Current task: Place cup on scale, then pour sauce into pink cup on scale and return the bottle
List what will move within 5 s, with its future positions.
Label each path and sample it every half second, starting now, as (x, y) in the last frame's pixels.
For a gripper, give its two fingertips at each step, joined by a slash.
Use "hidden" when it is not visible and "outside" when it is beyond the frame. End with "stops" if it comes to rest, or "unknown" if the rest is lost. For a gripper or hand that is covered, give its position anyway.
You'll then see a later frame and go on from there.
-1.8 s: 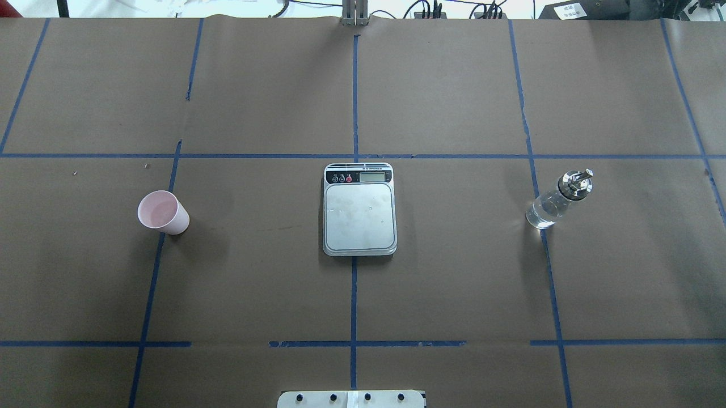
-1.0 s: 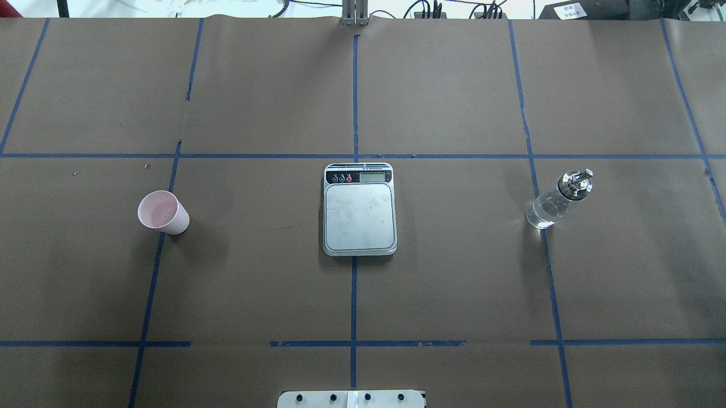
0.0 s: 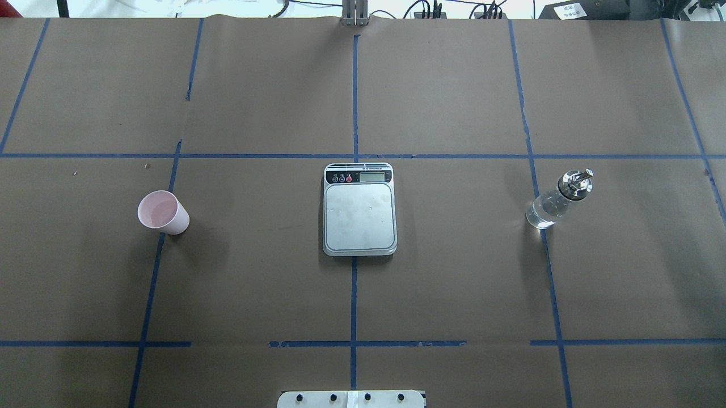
pink cup: (165, 213) (165, 213) (165, 213) (165, 213) (165, 213) (165, 213) (167, 208) (213, 201) (278, 195) (336, 190) (358, 194)
robot's left gripper: outside (36, 149)/(73, 156) (94, 173)/(134, 177) (116, 195)/(154, 200) (127, 206)/(160, 211) (134, 210)/(156, 214) (147, 212)/(148, 212) (173, 184)/(175, 184) (255, 173)/(256, 173) (320, 194)/(321, 194) (338, 198)/(339, 198)
robot's right gripper: outside outside outside outside outside outside outside outside (723, 158)/outside (719, 160)/outside (717, 160)/outside

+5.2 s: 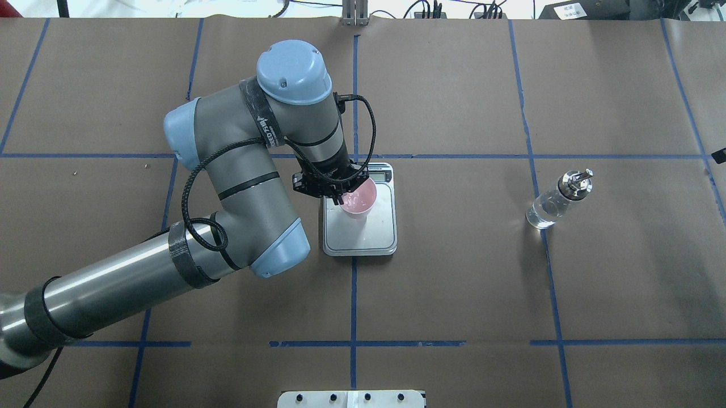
robot's left gripper: (338, 201)/(339, 200) (338, 201)/(340, 201) (339, 199)/(340, 199) (337, 200)/(342, 199) (304, 205)/(340, 199) (253, 199)/(301, 191) (232, 179)/(280, 170) (187, 157)/(235, 154) (172, 151)/(220, 148) (168, 150)/(216, 147) (165, 149)/(214, 146)
robot's right gripper: (717, 160)/outside (715, 161)/outside (715, 161)/outside (715, 161)/outside (705, 160)/outside (661, 183)/(695, 172) (610, 226)/(646, 215) (559, 240)/(598, 232) (550, 224)/(592, 219) (552, 216)/(596, 211) (540, 213)/(585, 208)

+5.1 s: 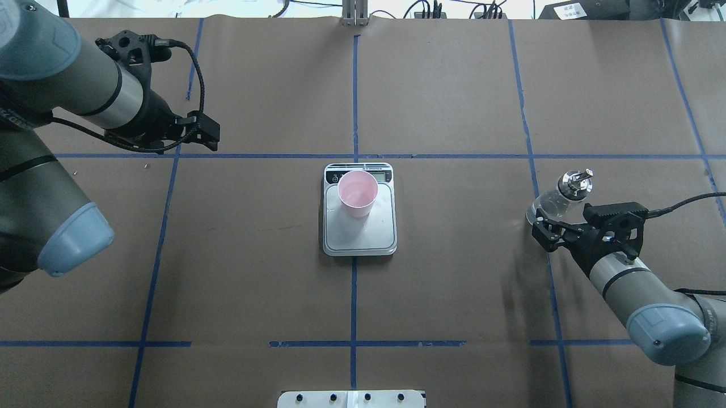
clear glass bottle with metal spout: (558, 201) (558, 201) (558, 201) (558, 201) (558, 200) (558, 199) (550, 192) (534, 184) (490, 173) (461, 167) (441, 162)
robot's right gripper: (540, 212)/(584, 208) (533, 209)/(577, 205) (536, 205)/(580, 202) (533, 200)/(576, 199) (528, 198)/(571, 197) (534, 195)/(567, 194) (529, 187)/(559, 185) (513, 186)/(545, 182) (464, 177)/(497, 171) (445, 171)/(477, 162) (428, 172)/(456, 155)

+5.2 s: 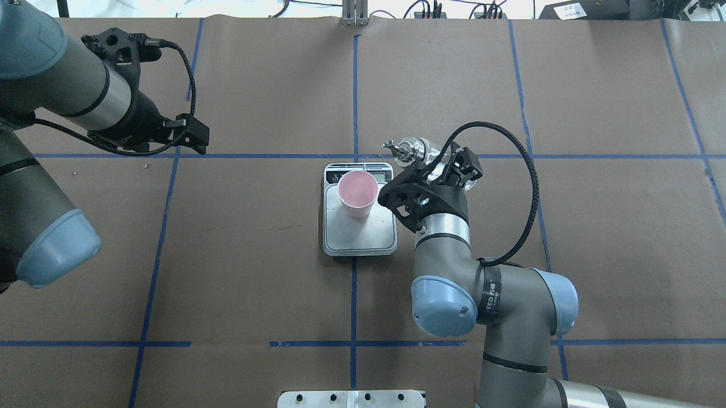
clear glass bottle with metal spout: (433, 160) (436, 160) (438, 160) (440, 158) (441, 155) (440, 150) (440, 147) (441, 145) stops
robot's right gripper: (429, 166)/(454, 147) (435, 161)/(455, 139) (441, 160)/(456, 138) (446, 157)/(455, 134) (448, 153)/(451, 129) (449, 148)/(447, 124) (452, 145)/(445, 121) (454, 142)/(444, 119) (455, 140)/(443, 117) (454, 138)/(442, 115) (454, 136)/(446, 112)

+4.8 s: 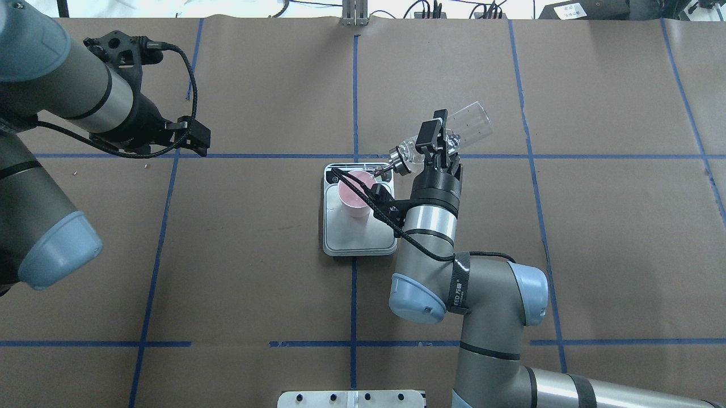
clear glass bottle with metal spout: (439, 139) (445, 144) (448, 152) (452, 160) (477, 168) (526, 180) (557, 188) (563, 194) (561, 198) stops
robot's right gripper: (454, 136)/(442, 113) (455, 141)/(454, 118) (453, 149)/(461, 127) (449, 160)/(470, 143) (466, 165)/(498, 157) (506, 172)/(538, 173) (535, 176)/(566, 181) (538, 183)/(569, 187) (537, 190)/(568, 194) (537, 194)/(567, 198) (536, 197)/(567, 201)

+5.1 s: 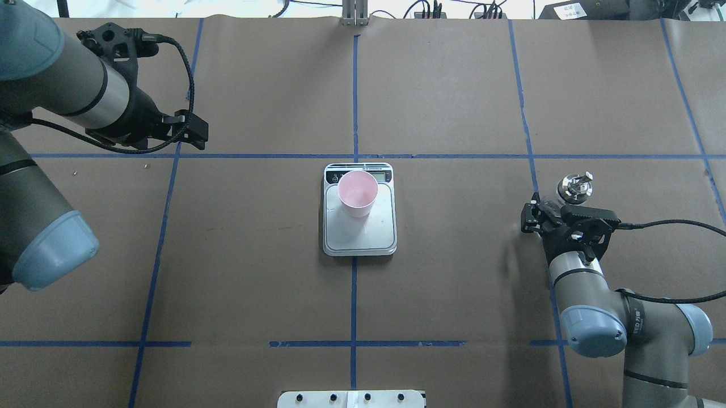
robot's left gripper: (148, 146)/(201, 144) (148, 146)/(201, 144) (148, 145)/(200, 144) (147, 148)/(199, 146) (146, 149)/(199, 148) (144, 144)/(195, 148) (132, 129)/(184, 137) (66, 100)/(116, 114) outside/(8, 115) outside outside
robot's right gripper: (536, 197)/(569, 201) (530, 197)/(574, 203) (534, 207)/(579, 212) (546, 230)/(593, 232) (572, 250)/(620, 251) (589, 256)/(638, 252) (613, 242)/(663, 236) (654, 215)/(704, 205) (713, 181)/outside outside outside

